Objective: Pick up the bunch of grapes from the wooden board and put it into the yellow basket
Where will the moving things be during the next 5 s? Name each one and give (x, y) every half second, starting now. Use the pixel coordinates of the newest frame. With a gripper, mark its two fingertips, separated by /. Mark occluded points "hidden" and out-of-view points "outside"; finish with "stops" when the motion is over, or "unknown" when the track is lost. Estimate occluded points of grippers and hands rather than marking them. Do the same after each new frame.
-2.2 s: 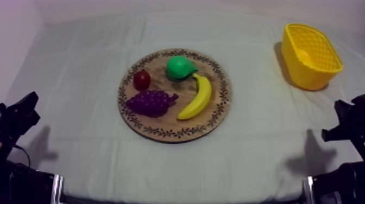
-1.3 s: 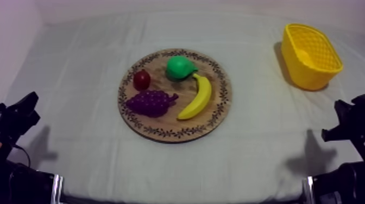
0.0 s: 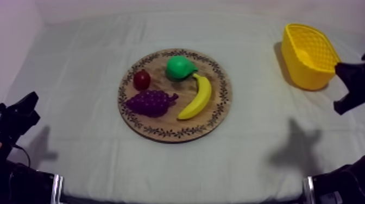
robot's right gripper: (341, 72)/(341, 72) (319, 24)/(319, 24) outside outside (187, 12)/(187, 12) (159, 42)/(159, 41) (147, 53)/(149, 47) (141, 70)/(153, 33) (147, 84)/(157, 43) (152, 101)/(158, 64) (152, 111)/(157, 78)

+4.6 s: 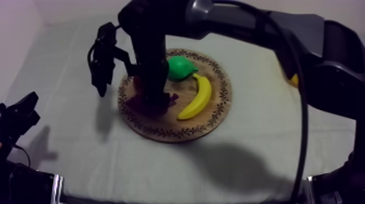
purple bunch of grapes: (151, 103) (151, 103) (149, 102) (161, 75) (200, 8) (261, 3) (311, 3) (328, 18) (320, 39) (312, 51) (308, 59)
robot's right gripper: (152, 104)/(157, 68) (152, 113)/(157, 80) (151, 112)/(156, 88) (163, 86)/(169, 62) (198, 25)/(211, 3) outside outside (320, 20)/(340, 21) (309, 43)/(327, 41) (306, 41)/(331, 39) (330, 24)/(354, 23)

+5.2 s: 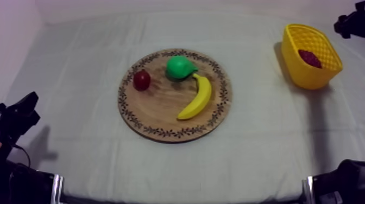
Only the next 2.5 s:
robot's right gripper: (338, 25)/(361, 24) (344, 55)/(364, 53) (346, 87)/(356, 86) (342, 99)/(343, 99) (339, 102)/(341, 102) unknown

